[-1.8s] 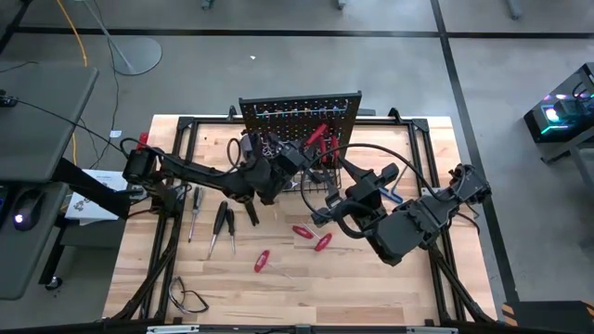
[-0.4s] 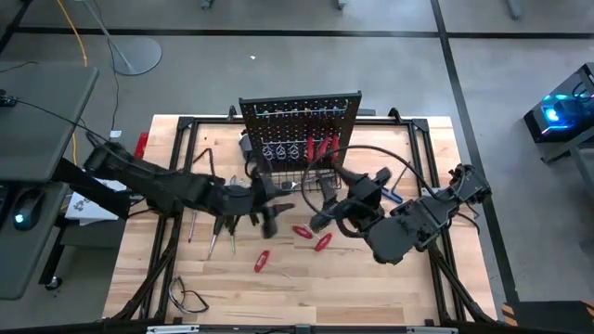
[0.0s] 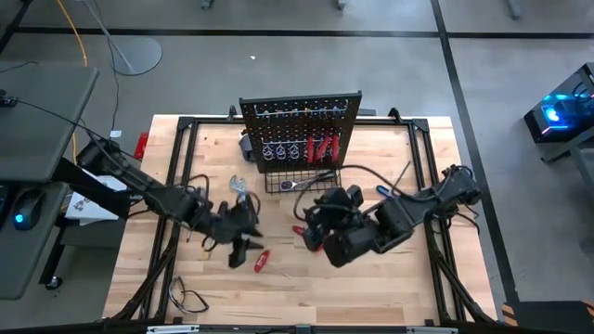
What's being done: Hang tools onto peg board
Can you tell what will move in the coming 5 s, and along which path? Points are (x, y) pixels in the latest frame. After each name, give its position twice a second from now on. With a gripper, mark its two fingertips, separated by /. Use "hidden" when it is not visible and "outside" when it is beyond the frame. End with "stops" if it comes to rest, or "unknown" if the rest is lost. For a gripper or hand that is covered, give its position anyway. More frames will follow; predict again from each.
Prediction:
red T-handle hex key: (265, 263) (265, 263) (265, 263) (265, 259) (264, 247) (264, 223) (268, 188) (271, 153) (275, 148) (275, 153) (274, 154)
robot's left gripper: (263, 238)/(263, 247) (271, 263)/(265, 271) (270, 261)/(266, 269) (264, 264)/(264, 264) (273, 251)/(273, 251) (273, 199)/(273, 199) (273, 145)/(273, 145) (274, 138)/(274, 138) stops
robot's right gripper: (305, 209)/(314, 201) (315, 223)/(323, 215) (316, 223)/(325, 215) (317, 226)/(326, 218) (322, 231)/(330, 222) (316, 241)/(322, 230) (276, 192)/(289, 180) (276, 166)/(294, 152) (269, 162)/(286, 147) (259, 164)/(274, 145) (261, 160)/(270, 149)

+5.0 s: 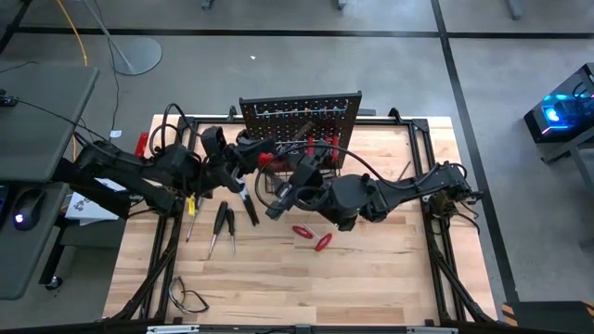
red T-handle hex key: (274, 154) (276, 174) (278, 194) (284, 209) (289, 209) (284, 215) (282, 212) (279, 208) (273, 206) (272, 211) (279, 205)
robot's left gripper: (276, 141)/(276, 141) (266, 127)/(266, 127) (249, 123)/(249, 123) (274, 197)/(274, 200) (279, 205)/(277, 216) (290, 209)/(288, 223) (287, 213)/(285, 224) (287, 213)/(286, 216) (268, 204)/(268, 206) (269, 212)/(269, 213) (277, 198)/(278, 198)
robot's right gripper: (261, 160)/(270, 149) (274, 156)/(276, 153) (274, 186)/(276, 183) (288, 216)/(288, 213) (295, 216)/(296, 213) (286, 221)/(287, 219) (286, 217)/(287, 214) (285, 216)/(286, 213) (302, 213)/(306, 198) (307, 200)/(309, 187) (294, 201)/(292, 193)

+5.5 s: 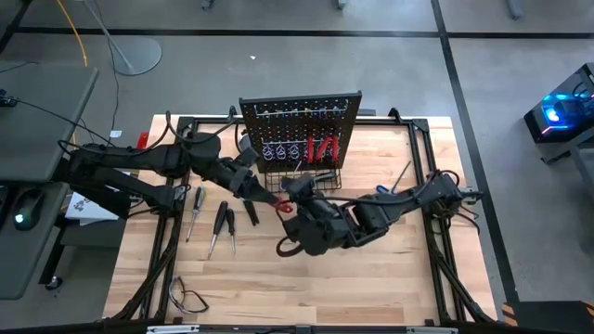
red T-handle hex key: (286, 200) (287, 192) (295, 174) (296, 157) (290, 145) (300, 137) (301, 130) (296, 133) (293, 136) (291, 139) (293, 141)
robot's left gripper: (277, 201)/(277, 201) (279, 195)/(278, 194) (273, 164)/(271, 164) (247, 167)/(243, 175) (243, 190)/(236, 194) (243, 185)/(238, 191) (243, 173)/(240, 178) (242, 169)/(240, 174) (242, 169)/(240, 174) (243, 172)/(241, 178) (244, 173)/(242, 179)
robot's right gripper: (287, 187)/(283, 180) (283, 182)/(283, 182) (294, 175)/(294, 175) (296, 179)/(296, 179) (254, 166)/(254, 166) (296, 143)/(296, 143) (298, 134)/(298, 134) (292, 137)/(292, 137) (292, 137)/(292, 137) (290, 140)/(300, 132) (292, 143)/(303, 135)

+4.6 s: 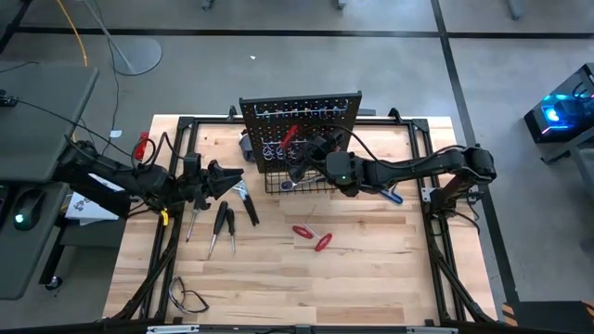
red T-handle hex key: (291, 139) (293, 141) (293, 150) stops
robot's left gripper: (243, 172)/(241, 178) (244, 173)/(242, 179) (244, 173)/(242, 179) (245, 177)/(244, 183) (246, 178)/(245, 185) (246, 181)/(245, 187) (260, 181)/(261, 189) (290, 160)/(298, 170) (288, 150)/(298, 156) stops
robot's right gripper: (290, 141)/(301, 132) (293, 142)/(304, 136) (291, 140)/(302, 135) (286, 141)/(296, 134) (272, 166)/(284, 156) (273, 164)/(285, 157) (298, 170)/(311, 161) (325, 165)/(339, 156) stops

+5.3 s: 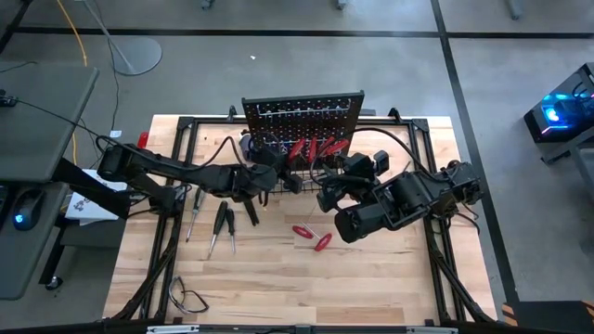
red T-handle hex key: (303, 230) (303, 230) (303, 230) (303, 230) (303, 230) (303, 230) (303, 230) hidden hidden hidden (308, 218)
robot's left gripper: (296, 155)/(298, 156) (295, 149)/(297, 151) (293, 147)/(295, 148) (289, 152)/(290, 154) (290, 150)/(292, 153) (284, 150)/(291, 163) (260, 205)/(262, 217) (261, 216)/(263, 226) (262, 216)/(264, 226) (262, 215)/(264, 225) (260, 203)/(262, 213)
robot's right gripper: (324, 165)/(338, 156) (324, 165)/(338, 156) (324, 164)/(338, 156) (324, 163)/(338, 155) (323, 164)/(337, 155) (323, 172)/(335, 163) (331, 242)/(339, 230) (309, 229)/(318, 221) (313, 236)/(320, 227) (321, 241)/(322, 239) (332, 246)/(332, 246)

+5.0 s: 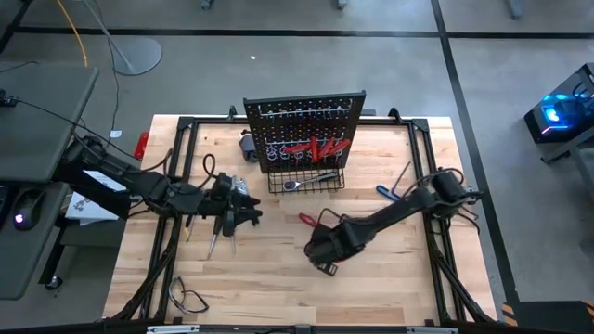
red T-handle hex key: hidden (305, 188) (302, 185) (300, 185) (297, 188) (293, 192) (291, 193) stops
robot's left gripper: (260, 203)/(262, 213) (272, 195)/(273, 210) (292, 181)/(297, 198) (292, 176)/(296, 193) (289, 180)/(293, 196) (293, 191)/(294, 208) (296, 193)/(294, 210) (296, 197)/(294, 205) (296, 194)/(295, 200) stops
robot's right gripper: (332, 246)/(332, 246) (308, 195)/(308, 195) (303, 175)/(303, 175) (300, 178)/(300, 178) (296, 182)/(296, 182) (293, 185)/(293, 185) stops

